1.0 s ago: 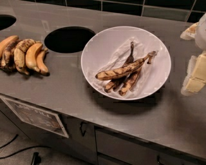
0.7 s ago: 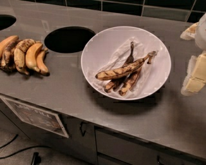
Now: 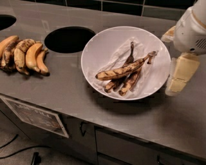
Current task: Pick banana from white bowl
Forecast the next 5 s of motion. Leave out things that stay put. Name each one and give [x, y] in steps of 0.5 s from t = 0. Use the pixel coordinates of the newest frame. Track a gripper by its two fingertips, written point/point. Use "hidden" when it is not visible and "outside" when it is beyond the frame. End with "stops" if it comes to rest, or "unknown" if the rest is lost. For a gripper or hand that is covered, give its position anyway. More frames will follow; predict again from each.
robot gripper: [170, 94]/[163, 40] [165, 93]/[158, 40] [161, 92]/[152, 40] [154, 89]/[143, 37] [148, 86]/[134, 35] [143, 86]/[130, 38] [139, 86]/[128, 42] [137, 86]/[127, 45] [135, 86]/[126, 50] [133, 86]/[124, 52] [130, 85]/[122, 55]

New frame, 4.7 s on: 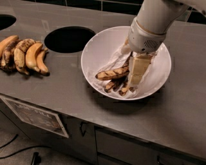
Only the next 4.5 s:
robot gripper: [132, 86]/[123, 53] [129, 84]/[122, 57] [128, 84]/[121, 58] [127, 84]/[120, 59] [126, 84]/[120, 59] [126, 85]/[120, 60] [125, 83]/[120, 63] [124, 79]/[121, 65] [123, 76]/[121, 66] [123, 75]/[120, 66]

